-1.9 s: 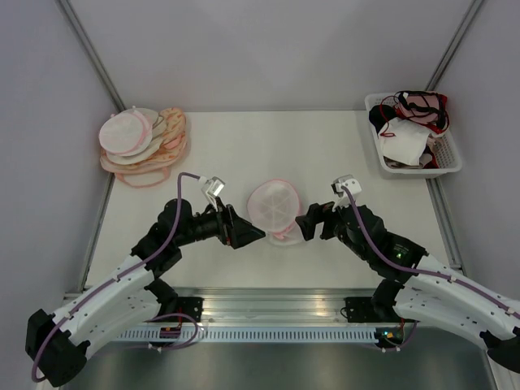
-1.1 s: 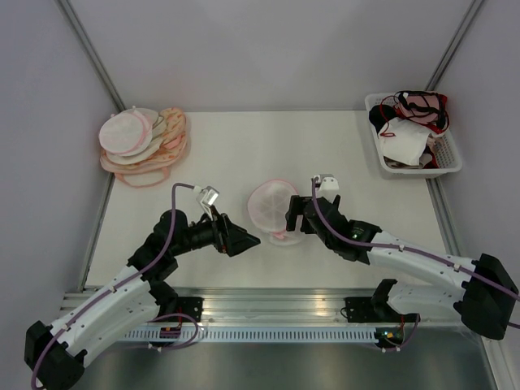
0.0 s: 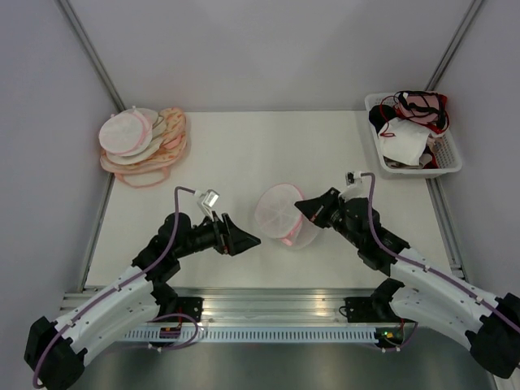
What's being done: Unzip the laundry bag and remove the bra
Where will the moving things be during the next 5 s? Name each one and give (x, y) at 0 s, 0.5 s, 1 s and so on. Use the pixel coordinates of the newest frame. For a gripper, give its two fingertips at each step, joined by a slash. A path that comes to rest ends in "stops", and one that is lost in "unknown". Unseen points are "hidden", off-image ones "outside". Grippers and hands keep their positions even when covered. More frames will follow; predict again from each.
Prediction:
white mesh laundry bag with pink trim: (287, 216) (301, 231) (298, 232) (290, 230) (280, 230) (275, 225) (275, 224) (274, 226) (271, 236) (267, 232) (270, 236)
robot's left gripper: (248, 235)/(260, 239) (265, 253)/(276, 247) (277, 239)/(289, 230) (281, 227)/(281, 227) (269, 230)/(269, 230) (267, 222)/(267, 222) (267, 223)/(267, 223) (266, 225)/(266, 225) (256, 235)/(256, 235) (256, 235)/(256, 235) (261, 233)/(261, 233)
robot's right gripper: (297, 203)/(297, 203) (318, 219)/(318, 219) (314, 223)/(314, 223) (312, 226)/(312, 226) (306, 222)/(318, 225) (284, 257)/(295, 253) (281, 244)/(287, 241) (291, 239)/(291, 239) (307, 235)/(307, 235) (293, 247)/(306, 240) (286, 261)/(294, 254)

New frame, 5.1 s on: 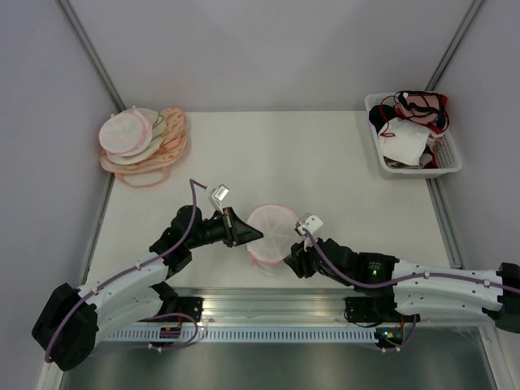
white mesh laundry bag with pink trim: (272, 239) (275, 237) (278, 226) (276, 226) (279, 229) (278, 230) (272, 231) (277, 218) (281, 211) (284, 217) (281, 221)
robot's left gripper: (262, 234)/(262, 234) (264, 231)/(264, 231) (260, 200)/(274, 198) (240, 221)/(255, 214) (251, 241)/(262, 230) (263, 232)/(263, 232) (258, 233)/(258, 233) (265, 221)/(265, 221) (254, 204)/(269, 196) (256, 231)/(269, 223) (269, 233)/(269, 233)
robot's right gripper: (284, 259)/(292, 252) (290, 251)/(290, 251) (294, 250)/(294, 250) (280, 251)/(280, 251) (263, 255)/(263, 255) (266, 255)/(266, 255) (296, 246)/(296, 246) (309, 231)/(309, 231) (298, 234)/(298, 234) (271, 245)/(271, 245) (272, 248)/(272, 248)

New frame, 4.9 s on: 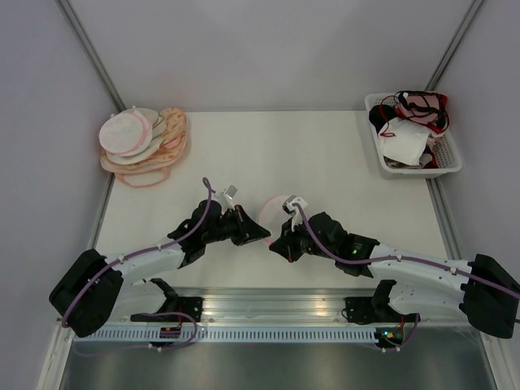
white mesh laundry bag with pink trim: (283, 221) (277, 221) (283, 212) (273, 215) (274, 222) (277, 223) (284, 224) (296, 229) (296, 227) (294, 223) (292, 226)
dusty pink satin bra: hidden hidden hidden hidden hidden hidden (283, 231) (295, 232) stops
robot's left gripper: (269, 233)/(269, 233) (261, 230)/(261, 230) (266, 208)/(277, 207) (248, 215)/(264, 209) (261, 232)/(272, 227) (269, 229)/(269, 229) (257, 225)/(272, 218) (252, 227)/(267, 219) (260, 236)/(274, 230) (277, 229)/(277, 229) (272, 223)/(272, 223)
robot's right gripper: (270, 247)/(270, 247) (296, 249)/(296, 249) (310, 230)/(310, 230) (283, 237)/(283, 237) (268, 246)/(268, 246) (278, 244)/(278, 244) (307, 243)/(307, 243) (330, 235)/(330, 235) (325, 232)/(325, 232) (320, 231)/(322, 231) (300, 215)/(328, 210)

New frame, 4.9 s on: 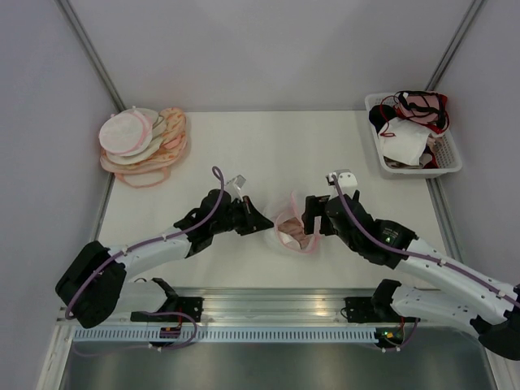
white mesh laundry bag with pink trim: (292, 225) (289, 229) (293, 233) (297, 235) (298, 236) (297, 237) (295, 239) (294, 244) stops
dusty pink satin bra: (292, 232) (290, 234) (282, 237) (278, 240) (277, 240) (276, 242) (274, 244) (275, 246) (286, 225) (308, 182) (390, 105)
white satin bra: (289, 237) (286, 238) (280, 242) (276, 245) (276, 246) (274, 249) (273, 251) (275, 257) (277, 256) stops
robot's left gripper: (272, 224)/(272, 224) (269, 226)/(269, 226) (257, 232)/(257, 232) (256, 244)/(256, 244) (257, 239)/(257, 239) (254, 239)/(254, 239) (252, 242)/(252, 242) (243, 242)/(258, 236) (238, 233)/(253, 227) stops
robot's right gripper: (304, 216)/(332, 212) (288, 214)/(315, 208) (330, 215)/(360, 218) (287, 235)/(311, 230) (279, 243)/(297, 239) (283, 249)/(291, 248) (286, 250)/(286, 250) (280, 232)/(280, 232) (286, 206)/(286, 206) (320, 143)/(320, 143) (414, 63)/(414, 63)

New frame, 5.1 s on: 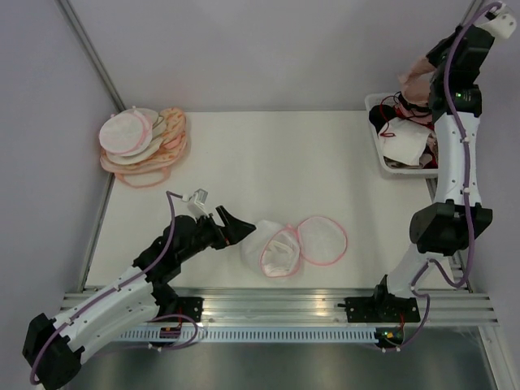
white mesh laundry bag with pink trim: (293, 246) (293, 246) (293, 246) (293, 246) (293, 246) (294, 246) (293, 246) (293, 246) (294, 248) (296, 253) (297, 257)
dusty pink satin bra: (418, 81) (413, 122) (421, 125) stops
white satin bra: (279, 254) (279, 254) (279, 254) (278, 254) (277, 254) (277, 255) (275, 255) (274, 256) (276, 255) (296, 226) (327, 188)
robot's left gripper: (238, 231)/(254, 226) (237, 234)/(253, 229) (237, 233)/(253, 229) (247, 235)/(265, 239) (260, 253)/(260, 253) (262, 248)/(262, 248) (261, 253)/(261, 253) (259, 255)/(259, 255) stops
robot's right gripper: (445, 43)/(445, 43) (400, 145)/(400, 145) (394, 114)/(414, 130) (312, 169)/(339, 171) (290, 226)/(314, 220) (265, 279)/(284, 264) (258, 274)/(278, 260) (259, 269)/(279, 255) (269, 267)/(270, 266) (278, 241)/(278, 241) (343, 166)/(343, 166)

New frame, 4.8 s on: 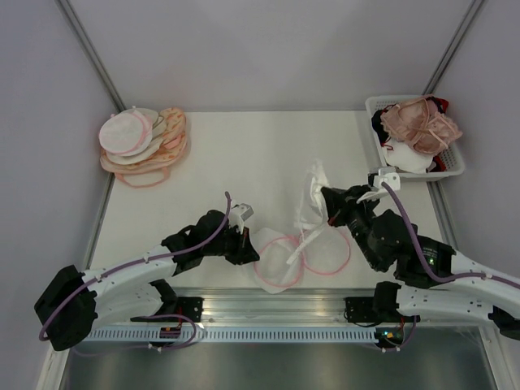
white mesh laundry bag with pink trim: (297, 257) (297, 257) (297, 257) (297, 257) (296, 256) (285, 250) (273, 244) (270, 243) (272, 243) (287, 235) (291, 236)
white satin bra: (310, 207) (363, 147) (441, 101) (450, 103) (420, 119) stops
robot's left gripper: (258, 257)/(258, 257) (259, 257)/(259, 257) (261, 253)/(261, 253) (261, 253)/(261, 253) (260, 251)/(260, 251) (251, 241)/(251, 241) (230, 236)/(230, 236) (231, 234)/(231, 234) (233, 234)/(233, 234) (234, 232)/(252, 229) (223, 229)/(240, 225)
robot's right gripper: (324, 186)/(324, 186) (381, 108)/(381, 108) (468, 37)/(468, 37) (425, 105)/(425, 105) (411, 110)/(423, 120) (351, 101)/(379, 110) (312, 213)/(339, 213) (318, 237)/(331, 238) (318, 239)/(318, 239) (339, 217)/(339, 217) (312, 202)/(312, 202)

